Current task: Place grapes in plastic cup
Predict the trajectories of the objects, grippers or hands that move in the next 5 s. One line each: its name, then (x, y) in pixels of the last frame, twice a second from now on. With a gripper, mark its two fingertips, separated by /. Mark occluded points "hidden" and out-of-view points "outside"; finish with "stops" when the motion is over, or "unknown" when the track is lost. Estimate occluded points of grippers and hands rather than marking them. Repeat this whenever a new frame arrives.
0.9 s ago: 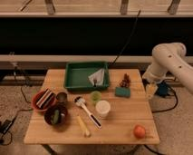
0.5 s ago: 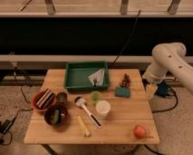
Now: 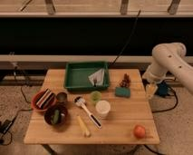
robot's right gripper: (146, 99)/(141, 81) (146, 99)/(141, 81) (146, 99)/(141, 81) (146, 98)/(142, 80) (141, 89)/(137, 72) (135, 87)/(130, 71) (130, 85)/(124, 70) (128, 84)/(120, 71) (126, 87)/(119, 77) (124, 84)/(122, 81) (124, 81)/(123, 80)

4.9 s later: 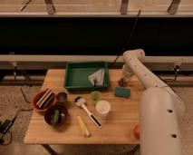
bunch of dark red grapes: (122, 81) (124, 78) (126, 75) (127, 73) (122, 72) (113, 74) (106, 79) (101, 84) (96, 86) (95, 88) (94, 90)
robot's right gripper: (124, 82)/(123, 81) (125, 78)/(125, 77) (127, 74)/(127, 73) (129, 71)/(128, 69) (126, 69)/(125, 68) (113, 72)/(113, 71) (108, 76)/(108, 75) (103, 82)/(103, 81) (98, 83)/(97, 82) (97, 85)/(96, 84) (98, 89)/(92, 84)

